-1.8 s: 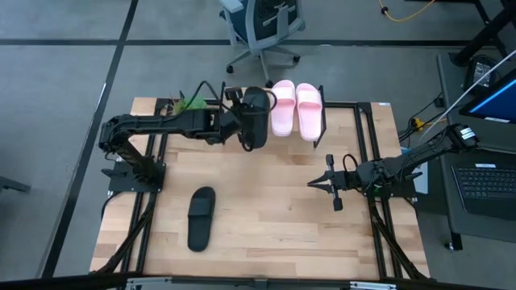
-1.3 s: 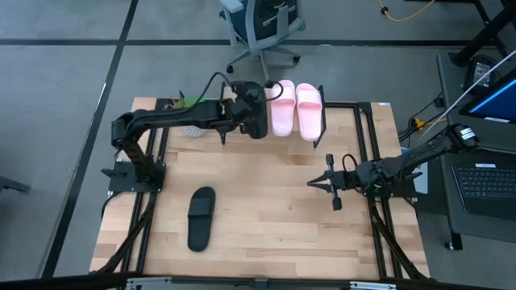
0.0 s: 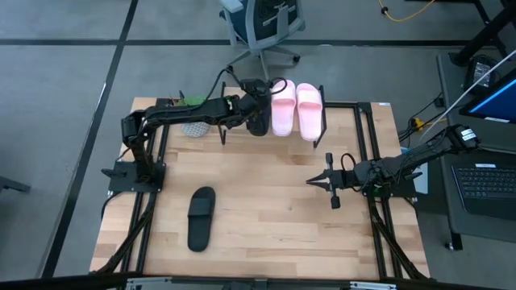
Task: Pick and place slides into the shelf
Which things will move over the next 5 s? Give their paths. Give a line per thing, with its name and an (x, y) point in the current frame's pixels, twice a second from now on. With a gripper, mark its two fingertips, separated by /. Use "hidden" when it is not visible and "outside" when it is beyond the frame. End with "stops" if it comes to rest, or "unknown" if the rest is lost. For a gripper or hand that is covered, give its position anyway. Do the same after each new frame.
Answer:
robot's left gripper: (261, 99)/(261, 99) (263, 100)/(263, 101) (264, 99)/(264, 102) (263, 97)/(264, 100) (261, 111)/(262, 115) (251, 139)/(251, 143) (242, 171)/(242, 175) (222, 198)/(222, 202) (208, 218)/(209, 222) (205, 224)/(206, 228) (206, 224)/(207, 228)

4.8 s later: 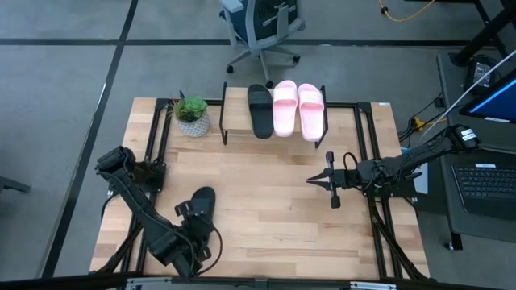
robot's left gripper: (206, 223)/(208, 227) (206, 224)/(207, 228) (207, 223)/(208, 227) (206, 222)/(208, 227) (206, 221)/(209, 230) (207, 223)/(210, 231) (207, 223)/(210, 231) (206, 222)/(209, 230) (199, 216)/(202, 223) (195, 211)/(198, 218) (196, 207)/(199, 214)

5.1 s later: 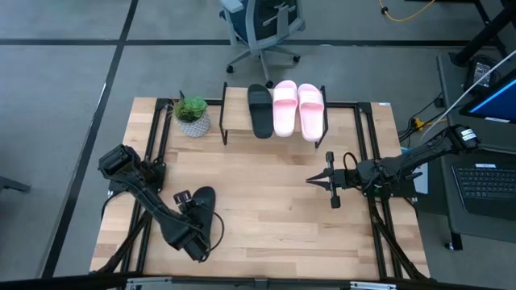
black slide sandal: (201, 219) (202, 217) (203, 217) (215, 210) (234, 174) (238, 138) (238, 117) (237, 104) stops
robot's left gripper: (197, 206)/(199, 213) (199, 209)/(200, 212) (199, 211)/(199, 211) (213, 199)/(213, 199) (232, 163)/(232, 163) (233, 127)/(233, 127) (229, 106)/(229, 106) (231, 92)/(231, 92) (232, 90)/(232, 90) (230, 91)/(230, 91) (234, 94)/(234, 94)

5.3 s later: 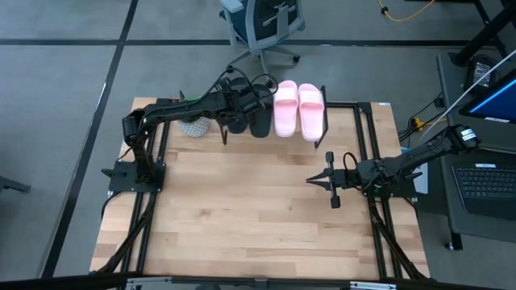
robot's left gripper: (237, 96)/(237, 96) (240, 97)/(241, 98) (244, 97)/(245, 103) (251, 98)/(252, 106) (238, 109)/(240, 114) (240, 137)/(240, 138) (231, 156)/(231, 156) (208, 159)/(208, 159) (210, 162)/(210, 162) (206, 163)/(206, 163) (208, 167)/(208, 167)
robot's right gripper: (306, 181)/(306, 180) (306, 181)/(306, 180) (306, 181)/(306, 180) (306, 181)/(306, 180) (307, 182)/(307, 180) (309, 182)/(309, 181) (324, 200)/(323, 198) (340, 190)/(339, 187) (334, 191)/(333, 189) stops

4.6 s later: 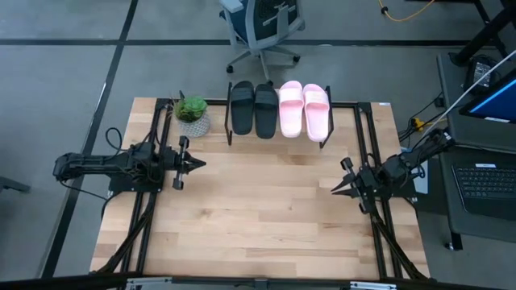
robot's right gripper: (332, 194)/(332, 191) (331, 195)/(330, 193) (332, 191)/(331, 189) (331, 191)/(331, 189) (330, 179)/(329, 177) (325, 171)/(325, 168) (324, 166)/(324, 164) stops

